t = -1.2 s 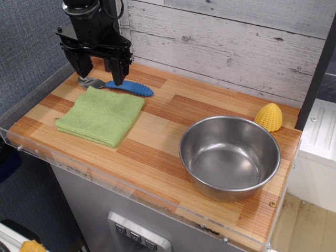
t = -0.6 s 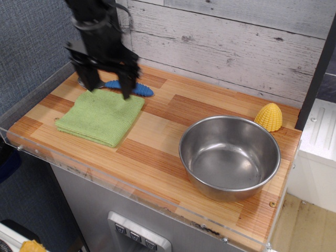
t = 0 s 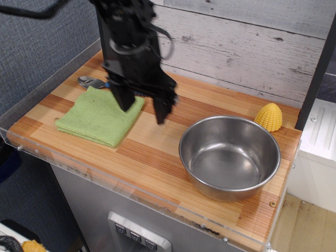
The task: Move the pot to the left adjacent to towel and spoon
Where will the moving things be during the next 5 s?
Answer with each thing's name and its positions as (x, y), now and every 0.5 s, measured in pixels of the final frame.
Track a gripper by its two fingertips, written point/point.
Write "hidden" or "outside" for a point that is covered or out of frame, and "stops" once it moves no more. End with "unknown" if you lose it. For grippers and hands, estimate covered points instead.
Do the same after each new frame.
silver metal pot: (229, 158) (229, 158) (233, 160) (233, 162) (227, 161) (208, 118) (196, 93) (195, 95) (196, 96) (193, 96) (191, 96)
black robot gripper: (125, 110)/(161, 123) (159, 129)/(190, 143) (182, 146)/(202, 156) (183, 150)/(193, 155) (179, 145)/(187, 150) (161, 108)/(169, 112) (151, 87)/(159, 90) (153, 90)/(161, 93) (155, 92)/(163, 95) (146, 94)/(162, 98) (139, 90)/(165, 96)

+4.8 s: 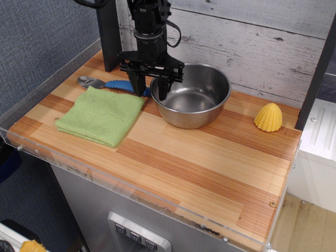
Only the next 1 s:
black robot gripper: (140, 96)/(162, 100) (138, 83)/(169, 88) (127, 59)/(163, 65)

